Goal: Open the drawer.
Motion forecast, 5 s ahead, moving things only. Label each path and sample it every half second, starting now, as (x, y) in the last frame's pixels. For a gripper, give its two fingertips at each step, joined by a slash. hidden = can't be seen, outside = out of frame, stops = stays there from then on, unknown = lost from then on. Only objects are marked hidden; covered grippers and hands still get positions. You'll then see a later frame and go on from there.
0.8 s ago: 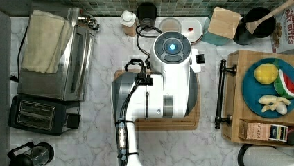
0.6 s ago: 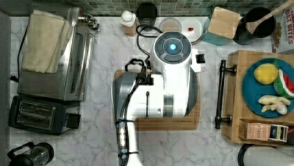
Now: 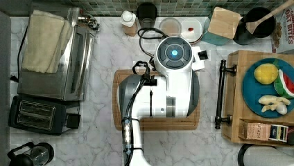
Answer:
wooden drawer with black handle: (252, 96) (252, 96) (252, 96) (252, 96) (252, 96) (251, 96) (250, 96) (246, 95) (233, 95) (221, 94) (212, 93)
robot gripper: (158, 69)/(180, 65) (176, 77)/(193, 66) (193, 87)/(209, 76) (210, 97)/(226, 86) (211, 98)/(225, 87) (211, 97)/(223, 87) (213, 96)/(221, 89) (211, 94)/(217, 90) (197, 93)/(203, 89) (184, 91)/(191, 87) (174, 90)/(180, 86)

